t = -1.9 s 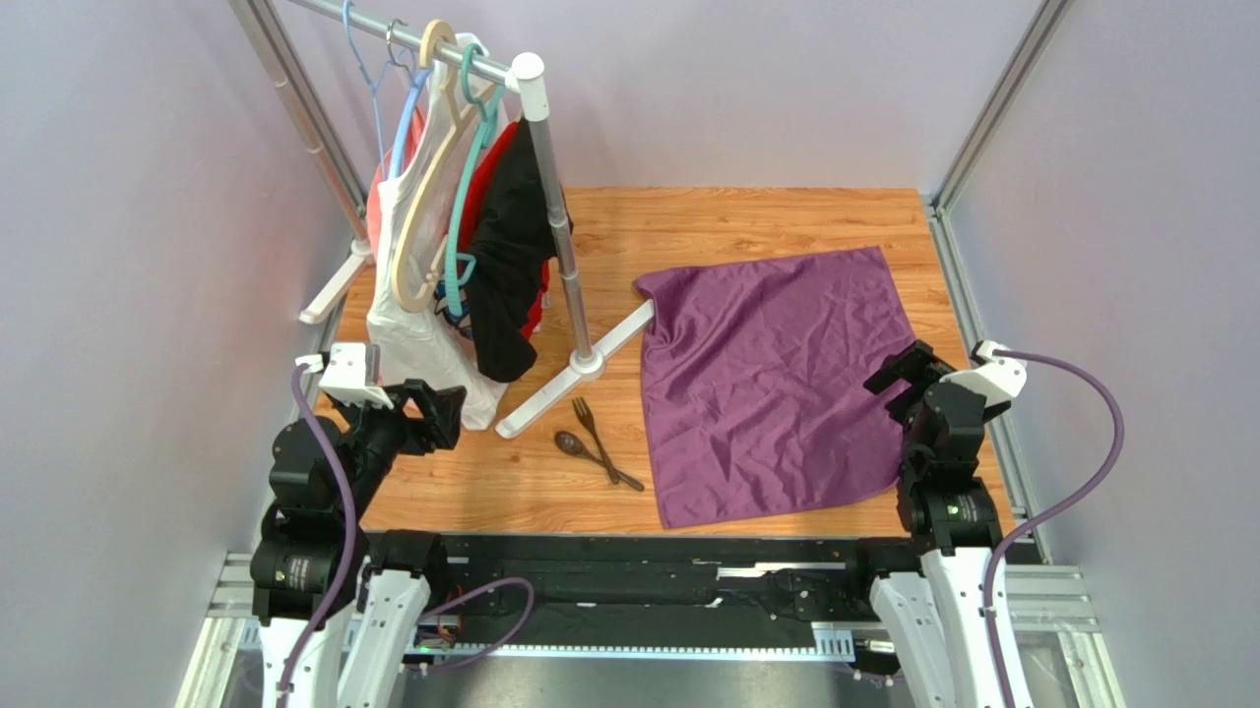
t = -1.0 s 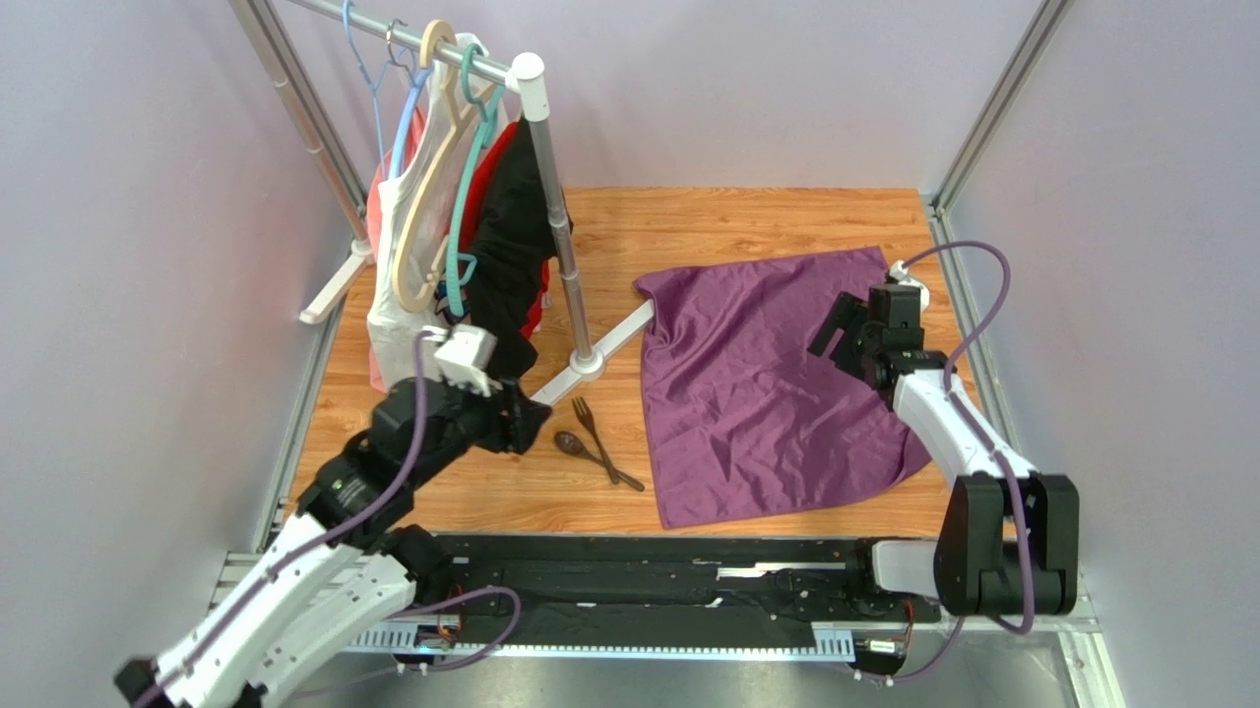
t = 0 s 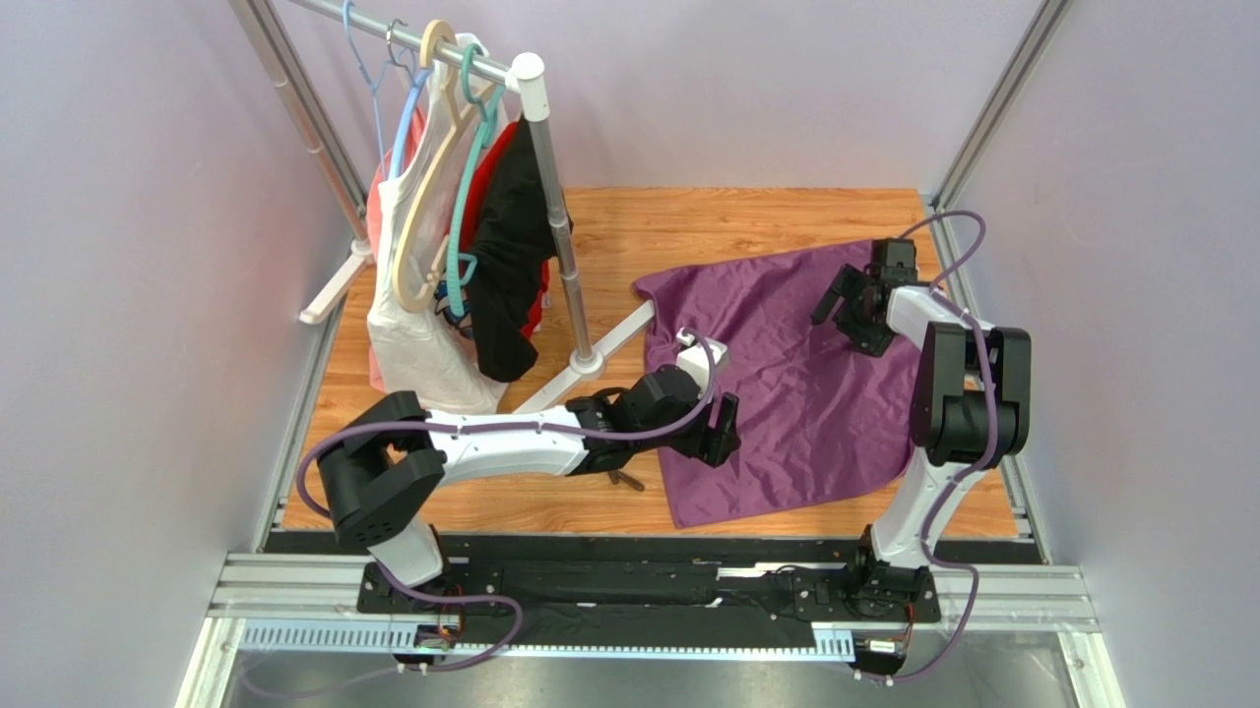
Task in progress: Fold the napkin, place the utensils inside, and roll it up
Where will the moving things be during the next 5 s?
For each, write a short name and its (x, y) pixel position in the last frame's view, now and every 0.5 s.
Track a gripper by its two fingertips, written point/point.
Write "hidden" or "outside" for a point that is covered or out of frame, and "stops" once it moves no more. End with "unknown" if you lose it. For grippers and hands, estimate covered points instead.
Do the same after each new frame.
purple napkin: (787, 384) (811, 380) (811, 379) (811, 369) stops
robot's left gripper: (703, 421)/(738, 439) (703, 375)/(738, 388) (733, 380)/(765, 387) (731, 350)/(761, 351) (724, 344)/(754, 345) (737, 376)/(767, 382) (735, 371)/(764, 375) (730, 373)/(759, 380) (719, 352)/(751, 371) (612, 410)/(644, 427) (552, 424)/(587, 436)
robot's right gripper: (819, 323)/(856, 347) (853, 318)/(886, 346) (853, 333)/(886, 363) (848, 348)/(881, 379) (855, 372)/(890, 405) (873, 403)/(907, 440) (891, 429)/(922, 472) (919, 434)/(951, 479) (859, 379)/(897, 405) (722, 444)/(753, 437) (667, 475)/(689, 459)

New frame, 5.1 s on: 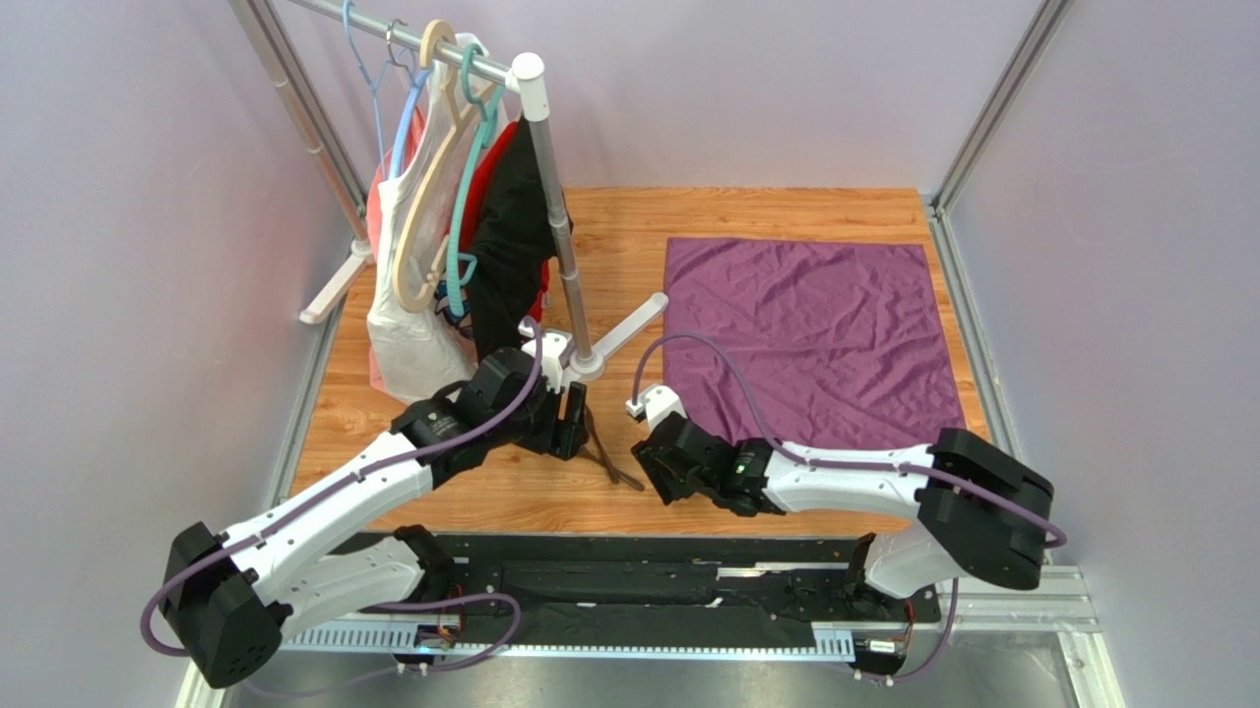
robot's left gripper: (550, 422)/(586, 434) (545, 418)/(582, 428) (549, 420)/(586, 431) (548, 422)/(585, 434) (551, 414)/(587, 428) (553, 415)/(589, 429) (554, 416)/(590, 430) (555, 417)/(591, 430) (555, 417)/(591, 430) (555, 416)/(591, 430) (569, 388)/(606, 404)
robot's right gripper: (656, 476)/(678, 459) (659, 470)/(675, 457) (661, 472)/(671, 464) (657, 468)/(668, 461) (668, 474)/(681, 466) (678, 481)/(694, 470) (673, 483)/(687, 472) (673, 474)/(678, 470) (677, 479)/(677, 479) (696, 452)/(696, 452) (762, 375)/(762, 375)

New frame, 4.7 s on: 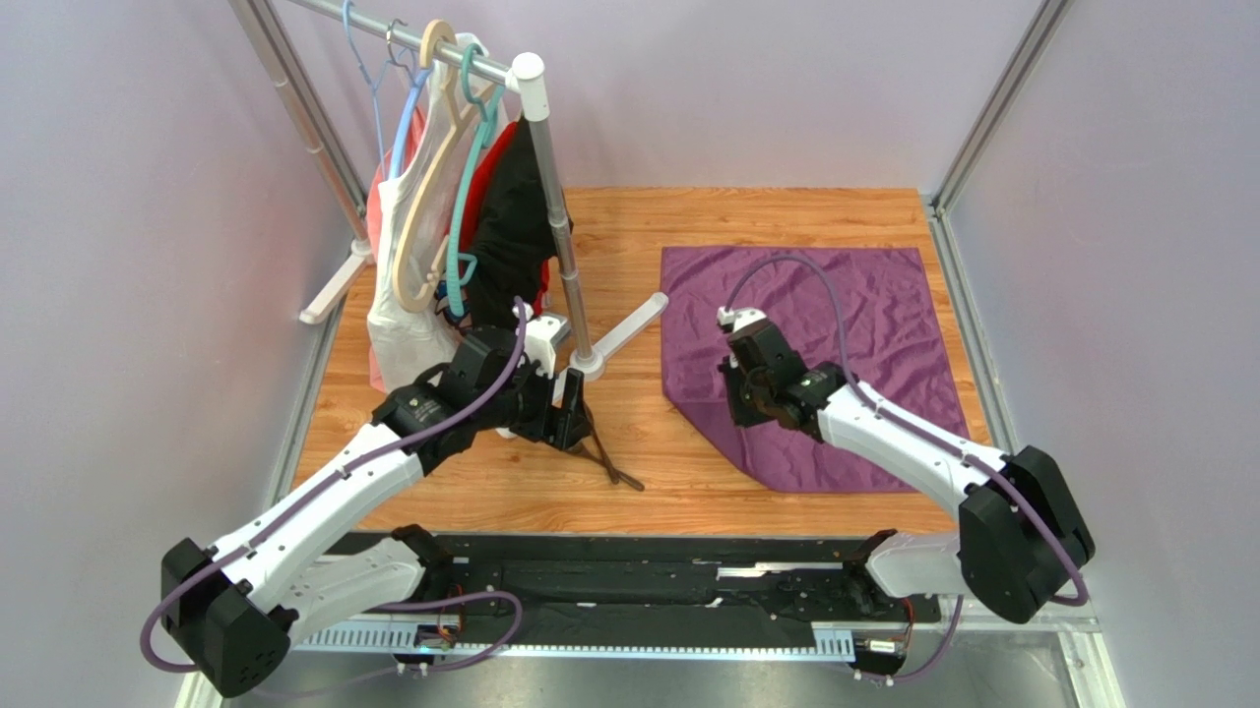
purple napkin: (819, 364) (834, 348) (846, 335) (852, 330) stops
robot's left gripper: (554, 413)/(591, 427) (589, 368)/(624, 384) (587, 371)/(621, 390) stops
robot's right gripper: (735, 410)/(735, 410) (787, 347)/(787, 347) (841, 302)/(841, 302) (882, 267)/(882, 267) (892, 258)/(892, 258) (904, 243)/(904, 243) (905, 252)/(905, 252) (913, 251)/(913, 251) (905, 245)/(937, 254) (881, 270)/(911, 277) (782, 352)/(802, 350)

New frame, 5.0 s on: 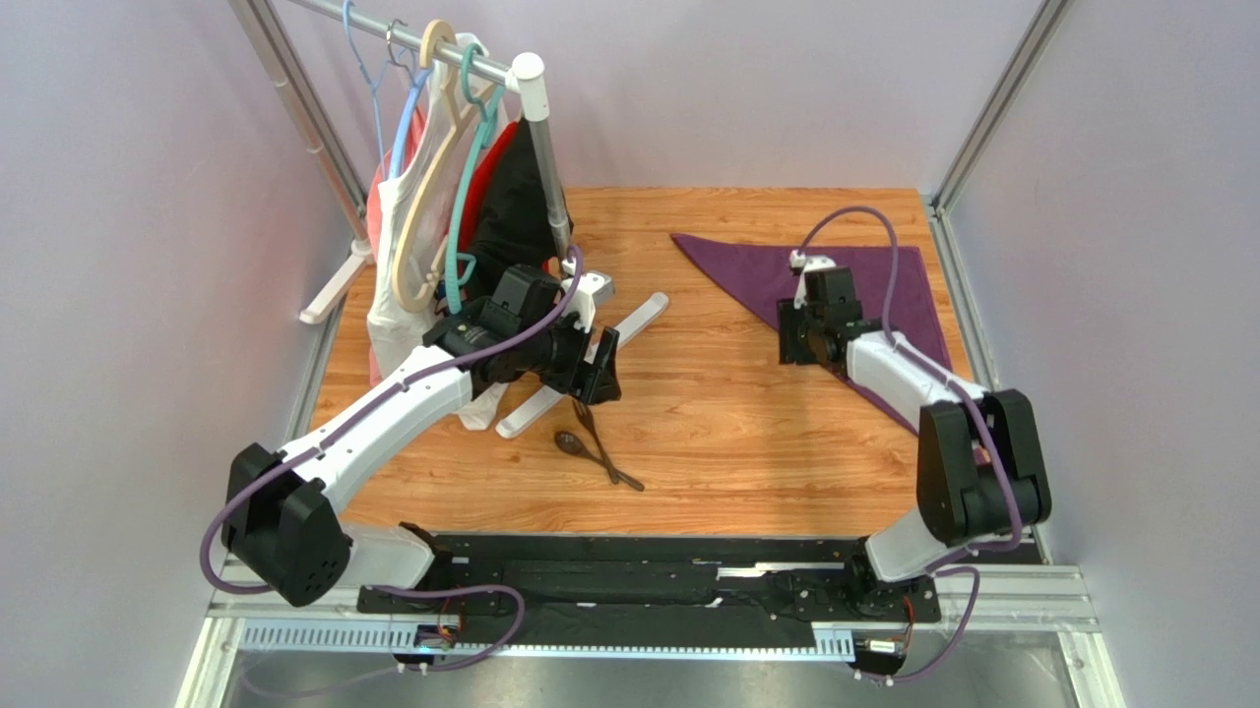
dark wooden fork: (596, 439) (596, 439) (596, 439) (596, 439) (595, 440) (597, 439) (633, 424) (764, 343) (818, 304) (832, 307) (829, 323)
robot's left gripper: (585, 376)/(618, 393) (580, 373)/(613, 392) (543, 398)/(579, 419) stops
robot's right gripper: (782, 352)/(802, 350) (664, 434)/(689, 423) (624, 467)/(646, 457) (595, 454)/(613, 446) (592, 445)/(605, 439) (595, 440)/(603, 437) (622, 435)/(622, 435) (779, 327)/(779, 327) (822, 298)/(822, 298) (833, 316)/(833, 316) (824, 332)/(824, 332)

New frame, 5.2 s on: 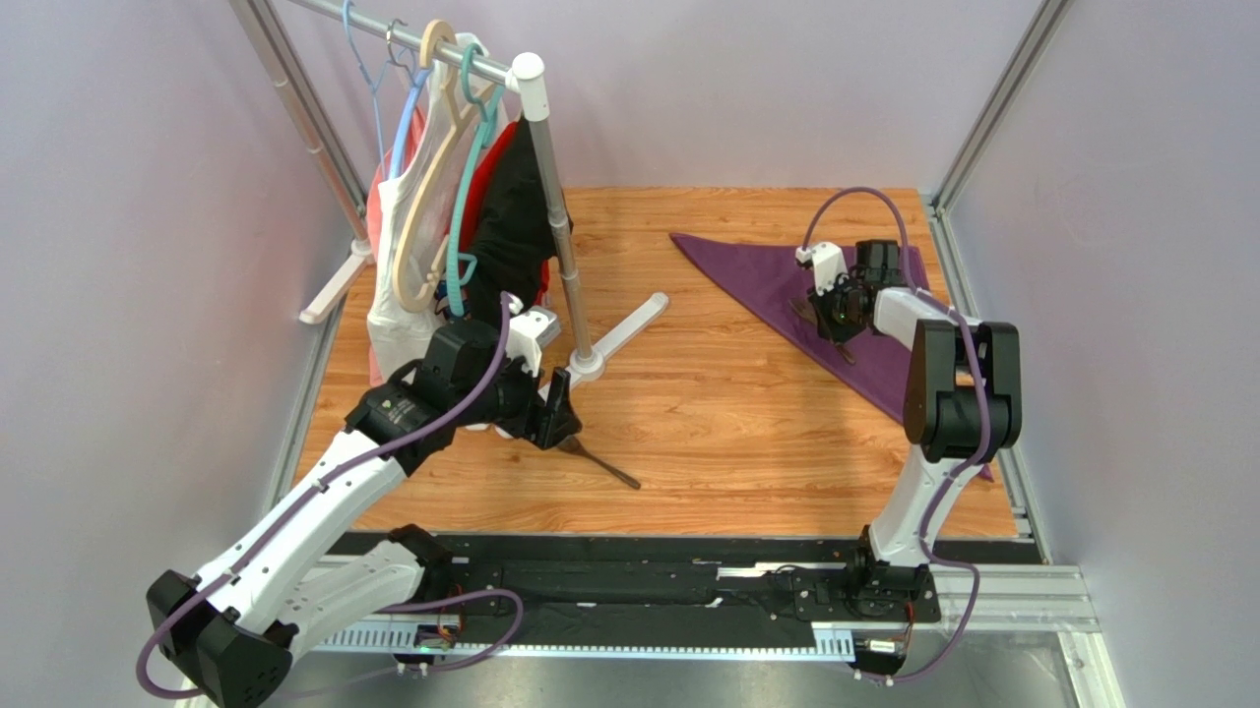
dark wooden spoon: (595, 458) (595, 458) (595, 458) (595, 458) (595, 458) (595, 458) (611, 444) (679, 392) (773, 314) (809, 303) (816, 322)
robot's left gripper: (544, 404)/(579, 424) (544, 404)/(579, 424) (544, 403)/(579, 424) (534, 394)/(570, 416) (520, 390)/(559, 410) (519, 389)/(558, 409) (517, 388)/(557, 408) (516, 387)/(555, 407) (523, 391)/(561, 411) stops
robot's right gripper: (824, 332)/(824, 332) (826, 334)/(837, 328) (837, 285)/(850, 281) (689, 416)/(701, 407) (623, 468)/(633, 455) (606, 477)/(615, 464) (610, 464)/(610, 464) (712, 387)/(712, 387) (799, 307)/(799, 307) (815, 321)/(815, 321) (819, 335)/(819, 335)

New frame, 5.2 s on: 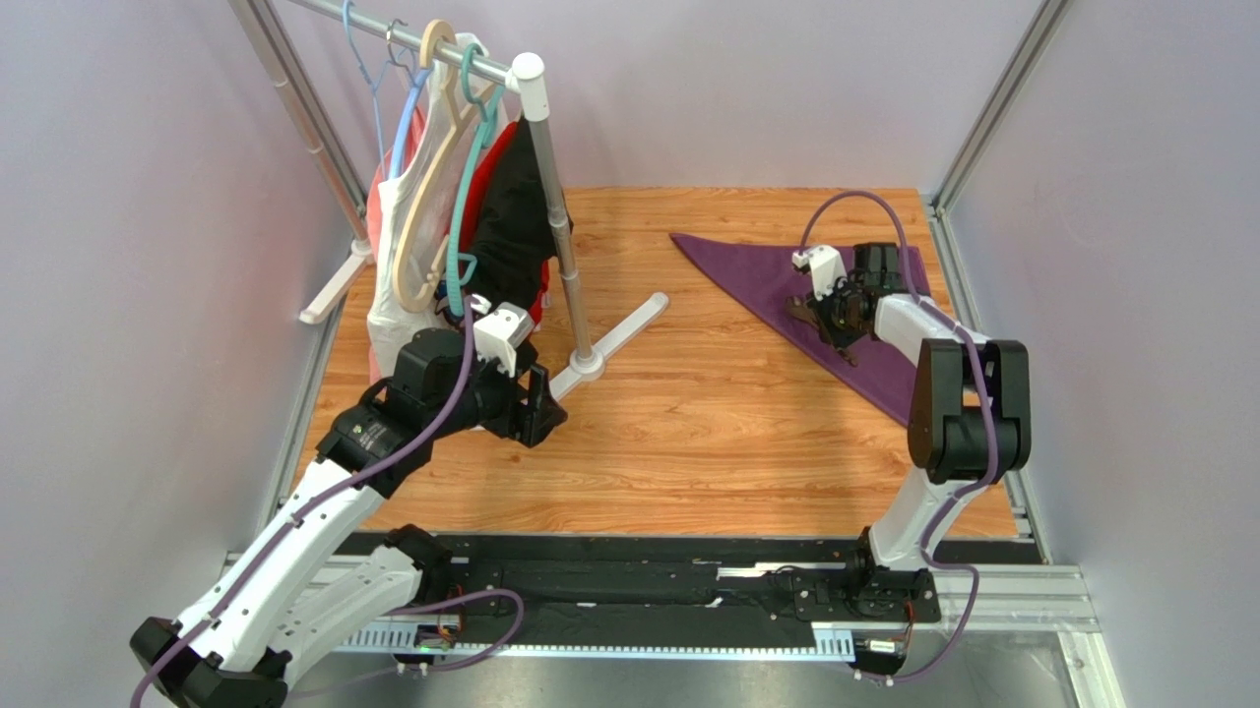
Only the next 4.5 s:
robot's left gripper: (527, 393)/(565, 412) (529, 393)/(566, 413) (529, 393)/(566, 413) (530, 394)/(567, 414) (530, 393)/(565, 413) (600, 394)/(635, 422) (736, 331)/(776, 342) (675, 252)/(704, 243) (675, 252)/(699, 242) (672, 259)/(692, 248)
robot's right gripper: (826, 336)/(826, 336) (827, 341)/(827, 341) (826, 342)/(828, 341) (826, 345)/(834, 340) (836, 300)/(845, 297) (849, 325)/(862, 329) (853, 357)/(865, 365) (868, 364)/(879, 373) (874, 383)/(884, 393) (883, 391)/(891, 402)

